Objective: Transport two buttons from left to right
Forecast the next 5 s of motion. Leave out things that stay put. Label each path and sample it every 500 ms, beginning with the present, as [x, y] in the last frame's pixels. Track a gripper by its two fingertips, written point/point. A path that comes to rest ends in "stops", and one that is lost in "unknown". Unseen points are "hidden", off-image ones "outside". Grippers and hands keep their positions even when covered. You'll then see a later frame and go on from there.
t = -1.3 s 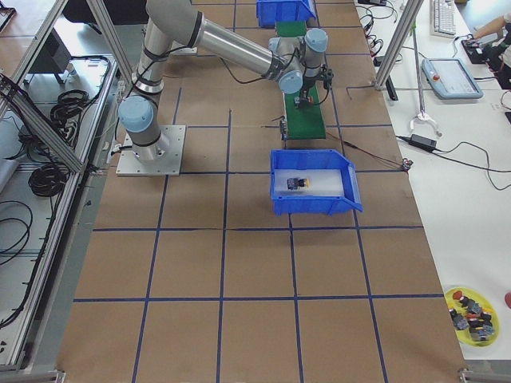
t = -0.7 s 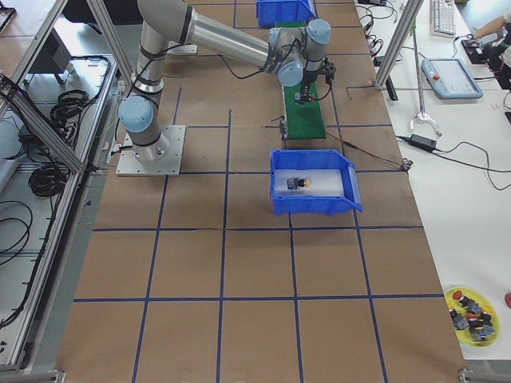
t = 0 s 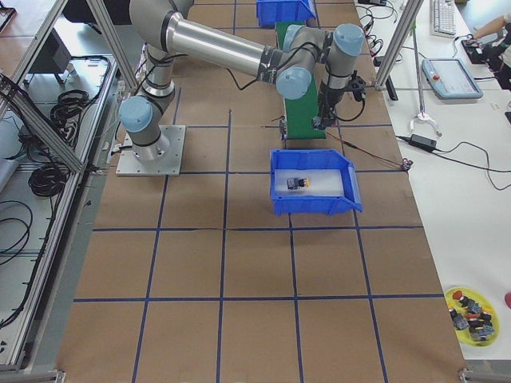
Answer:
red-capped push button: [323, 122] [326, 141] [329, 159] [331, 175] [330, 179] [329, 182] [331, 187] stops
robot's right gripper: [320, 121]/[322, 130] [325, 159]/[328, 169] [328, 172]/[332, 181] [326, 172]/[329, 181] [322, 176]/[324, 185] [325, 178]/[328, 187] [328, 172]/[333, 190] [330, 158]/[334, 178] [315, 110]/[318, 129] [289, 61]/[287, 78] [267, 50]/[264, 65]

